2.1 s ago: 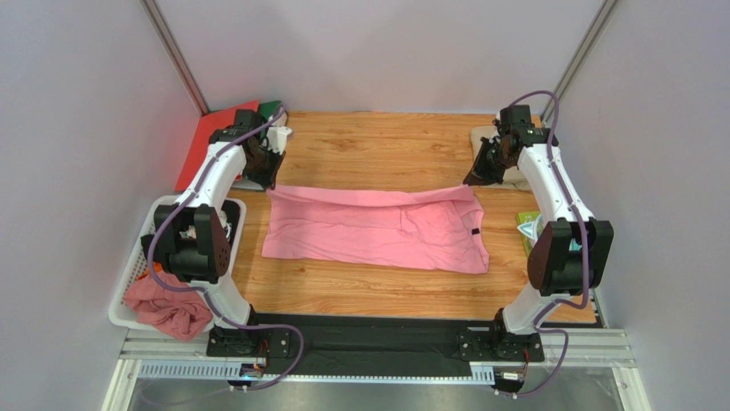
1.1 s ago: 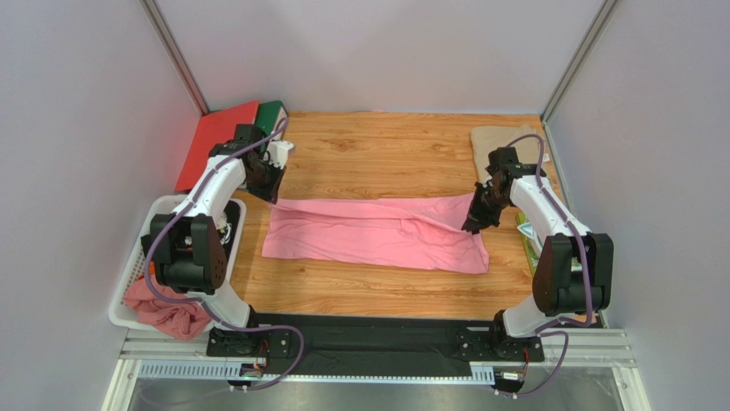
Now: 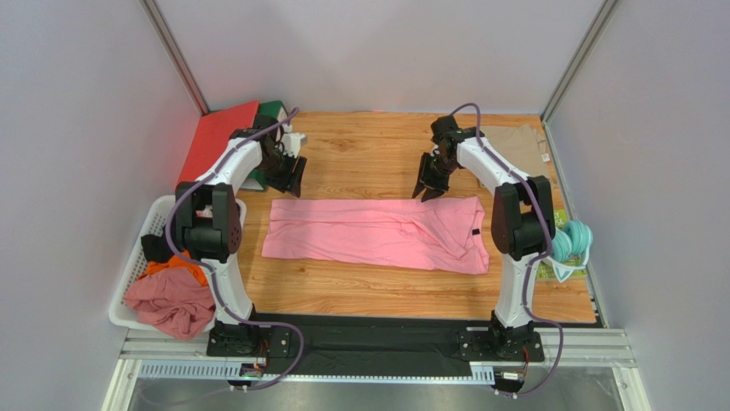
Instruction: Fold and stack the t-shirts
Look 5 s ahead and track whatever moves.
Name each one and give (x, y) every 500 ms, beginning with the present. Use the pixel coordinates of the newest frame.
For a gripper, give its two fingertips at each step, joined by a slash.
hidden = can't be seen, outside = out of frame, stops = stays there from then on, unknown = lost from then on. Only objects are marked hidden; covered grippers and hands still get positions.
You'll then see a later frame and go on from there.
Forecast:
robot's left gripper: (286, 191)/(299, 195) (285, 205)/(298, 208) stops
robot's right gripper: (415, 196)/(423, 199) (404, 198)/(411, 201) (400, 201)/(406, 203) (397, 221)/(402, 222) (407, 241)/(411, 241) (414, 207)/(425, 210) (419, 212)/(428, 214) (427, 213)/(436, 215) (427, 219)/(434, 220) (429, 220)/(429, 220) (420, 242)/(420, 242)

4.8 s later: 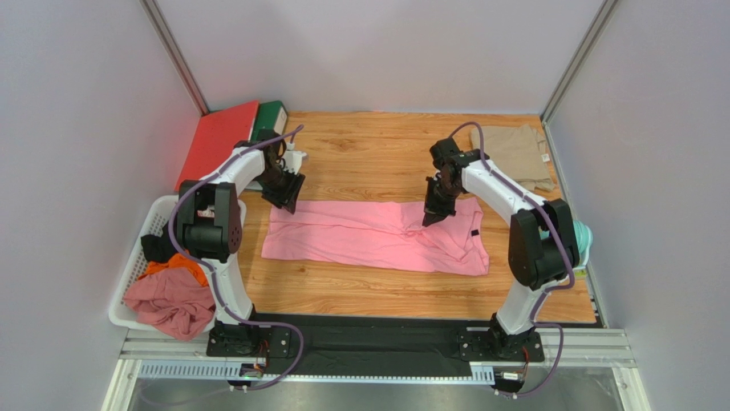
robot's right gripper: (425, 225)/(425, 225) (415, 260)/(415, 260) (397, 269)/(404, 270) (420, 245)/(429, 246) (424, 246)/(432, 241) (416, 263)/(423, 256) (414, 259)/(421, 252) (418, 253)/(419, 253) (407, 254)/(407, 254) (397, 269)/(408, 261) (430, 217)/(444, 218)

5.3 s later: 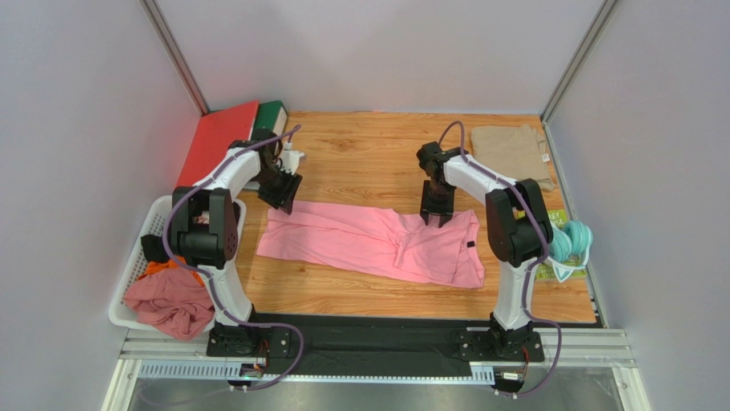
robot's left gripper: (279, 208)/(290, 213) (280, 195)/(292, 200) (287, 200)/(299, 204) (280, 211)/(291, 215) (277, 206)/(289, 210) (278, 223)/(290, 227) (279, 207)/(291, 211) (278, 214)/(290, 217) (283, 214)/(288, 216) (284, 214)/(286, 214) (275, 230)/(283, 233)
robot's right gripper: (429, 223)/(440, 225) (434, 218)/(445, 221) (439, 221)/(449, 226) (453, 220)/(462, 225) (449, 216)/(457, 220) (439, 212)/(448, 216) (433, 216)/(442, 220) (434, 217)/(442, 220) (436, 221)/(443, 223) stops

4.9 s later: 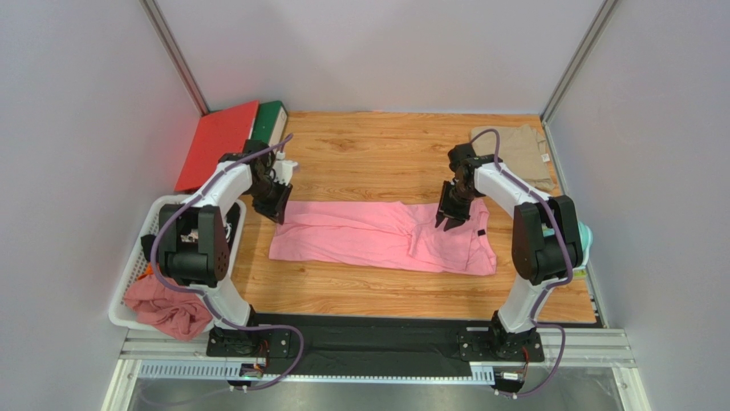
pink t-shirt: (386, 235) (386, 235) (386, 235) (385, 235) (373, 238) (366, 234) (360, 227) (355, 222) stops
robot's left gripper: (278, 221)/(283, 223) (271, 235)/(280, 238) (298, 201)/(305, 204) (297, 219)/(304, 221) (279, 232)/(286, 235) (274, 235)/(281, 239) (272, 264)/(278, 268) (290, 270)/(295, 275) (304, 244)/(308, 249) (287, 245)/(290, 251) (288, 243)/(291, 249)
robot's right gripper: (437, 226)/(444, 228) (438, 226)/(445, 229) (431, 221)/(438, 223) (446, 223)/(454, 226) (450, 236)/(457, 239) (444, 220)/(451, 222) (435, 192)/(441, 195) (417, 173)/(423, 177) (414, 159)/(420, 163) (401, 180)/(408, 183) (402, 198)/(410, 201)

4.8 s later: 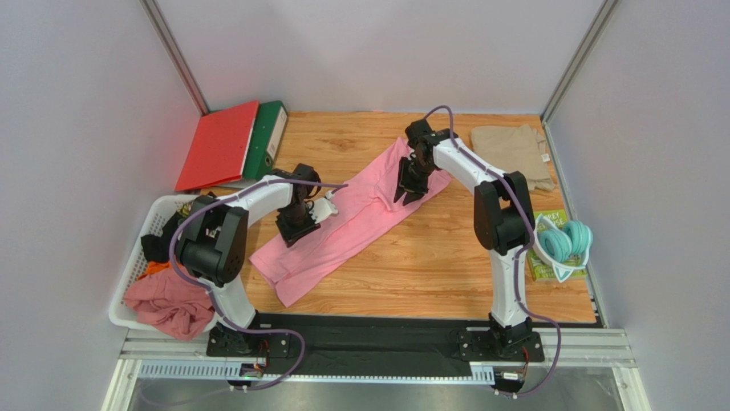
pink t-shirt: (352, 221) (354, 221) (356, 221) (361, 219) (370, 217) stops
robot's left gripper: (287, 240)/(290, 246) (294, 248)/(296, 254) (309, 258)/(311, 264) (339, 269)/(340, 274) (369, 265)/(370, 269) (369, 212)/(371, 217) (309, 261)/(311, 266) (318, 267)/(320, 271) (325, 274)/(327, 278) (335, 283)/(339, 288) (325, 278)/(333, 281)
robot's right gripper: (396, 201)/(404, 203) (411, 202)/(418, 204) (417, 195)/(424, 197) (410, 174)/(416, 178) (402, 160)/(407, 165) (409, 154)/(416, 160) (414, 253)/(431, 256) (396, 305)/(412, 304) (382, 307)/(396, 308) stops

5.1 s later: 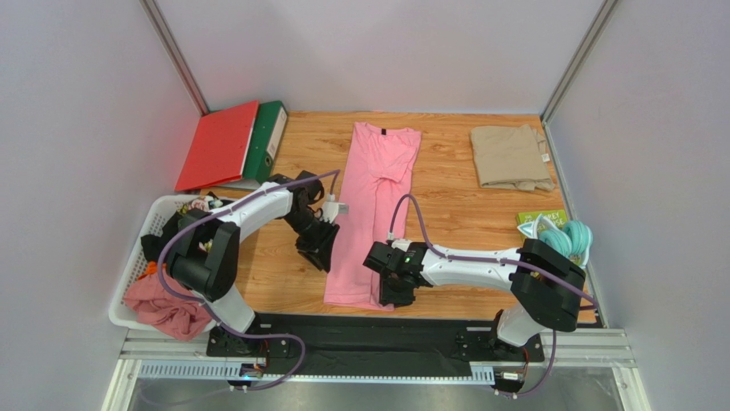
white laundry basket with clothes: (177, 265) (177, 265) (177, 265) (193, 257) stops
robot's left gripper: (323, 269)/(329, 271) (281, 216)/(291, 221) (239, 235)/(255, 243) (254, 252)/(267, 263) (261, 212)/(274, 224) (275, 273)/(282, 287) (304, 270)/(308, 284) (321, 266)/(327, 276) (325, 270)/(331, 279) (328, 274)/(336, 288) (334, 280)/(343, 290)
robot's right gripper: (384, 304)/(394, 305) (384, 304)/(394, 304) (384, 302)/(394, 302) (385, 299)/(395, 300) (391, 302)/(402, 303) (389, 301)/(400, 302) (387, 302)/(398, 303) (390, 301)/(399, 303) (391, 300)/(393, 301) (397, 291)/(397, 291) (397, 291)/(397, 291)

